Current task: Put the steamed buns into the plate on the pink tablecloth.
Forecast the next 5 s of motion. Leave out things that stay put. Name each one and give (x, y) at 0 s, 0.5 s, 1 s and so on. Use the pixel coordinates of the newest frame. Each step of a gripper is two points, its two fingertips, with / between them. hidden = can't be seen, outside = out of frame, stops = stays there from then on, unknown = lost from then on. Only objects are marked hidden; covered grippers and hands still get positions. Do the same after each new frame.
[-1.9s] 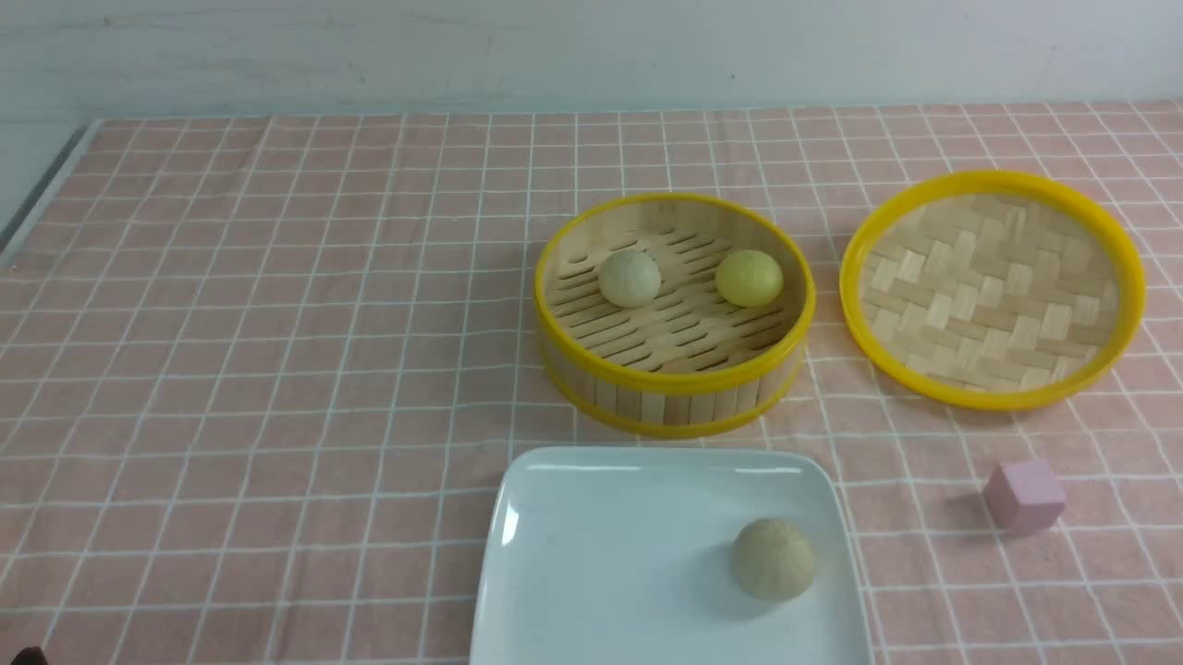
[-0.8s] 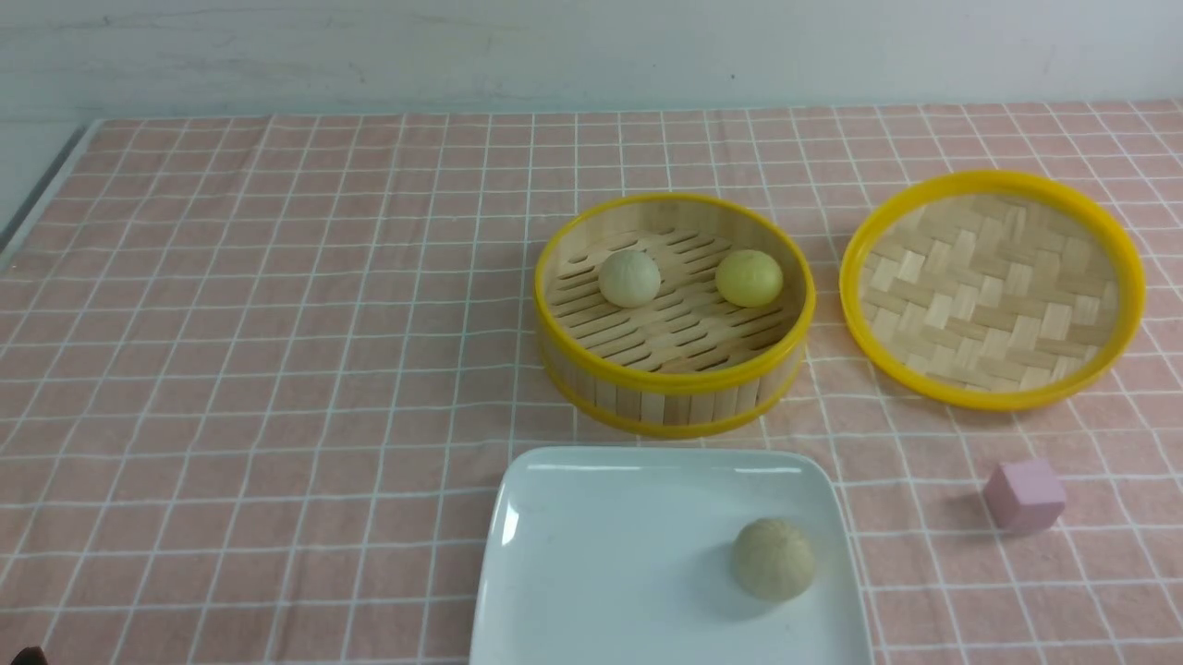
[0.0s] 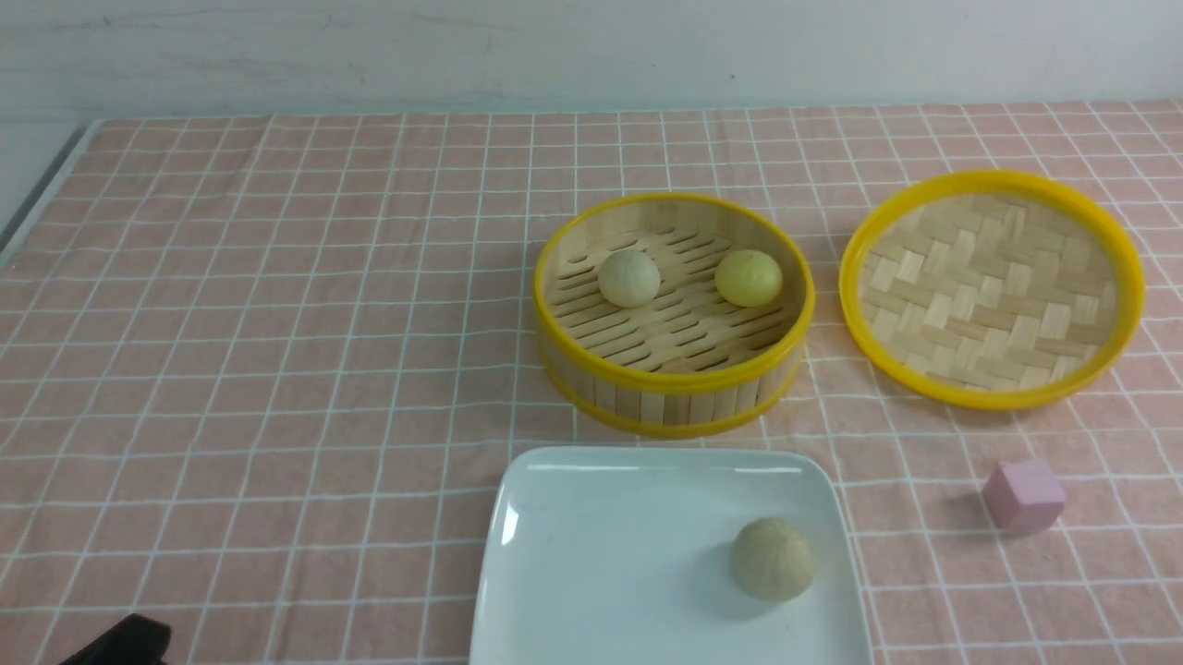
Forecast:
yellow steamed bun: (749, 277) (749, 277) (749, 277) (749, 277) (749, 277) (749, 277) (749, 277) (782, 438) (779, 584) hidden hidden
robot's left gripper: outside/(149, 634) (147, 637)/(138, 604) outside (264, 629)/(265, 629) (316, 510)/(319, 508) (314, 505)/(321, 502) (307, 485)/(316, 480) (307, 486)/(317, 480) (309, 507)/(322, 500) (298, 501)/(314, 494) (292, 481)/(309, 474)
robot's right gripper: outside outside outside (983, 459)/(984, 459) (780, 315)/(795, 311) (730, 298)/(775, 287) (766, 303)/(771, 300) (767, 174)/(770, 173) (802, 630)/(806, 627) outside/(787, 641) (916, 481)/(925, 472)

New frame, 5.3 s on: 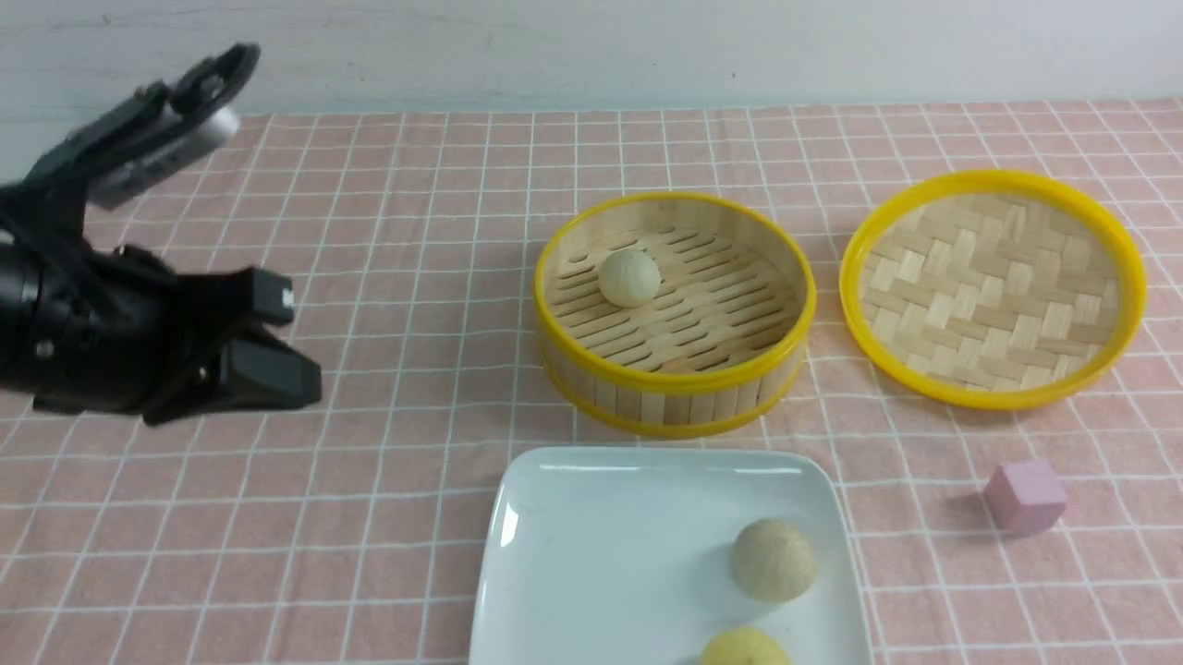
white steamed bun: (628, 277) (628, 277) (628, 277) (623, 199) (561, 152) (513, 329) (591, 506) (638, 611) stops
robot's left gripper: (309, 391)/(317, 388) (606, 317)/(616, 315) (601, 237)/(655, 233) (622, 276)/(629, 276) outside (546, 521)/(551, 522) (626, 588)/(654, 592) (587, 498)/(657, 513) (615, 510)/(616, 510) stops

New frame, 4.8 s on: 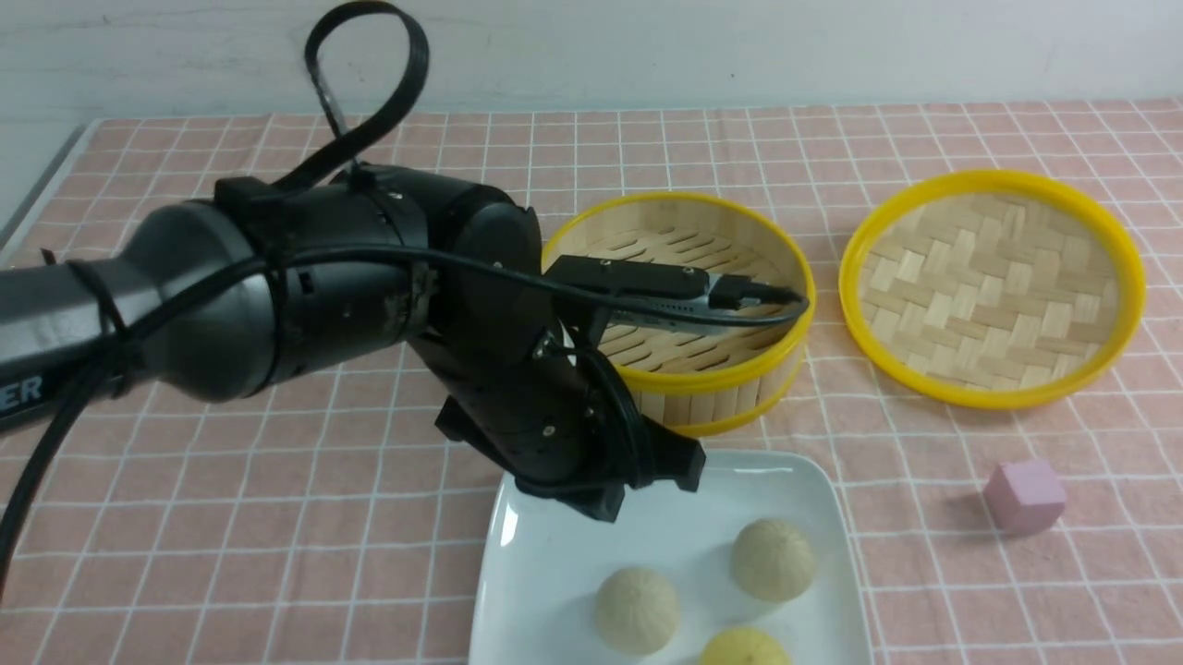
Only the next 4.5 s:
robot's left gripper: (613, 507)/(614, 508) (604, 502)/(606, 503) (560, 331)/(564, 332) outside (67, 379)/(72, 382) (114, 435)/(121, 439) (76, 584)/(86, 584) outside stops

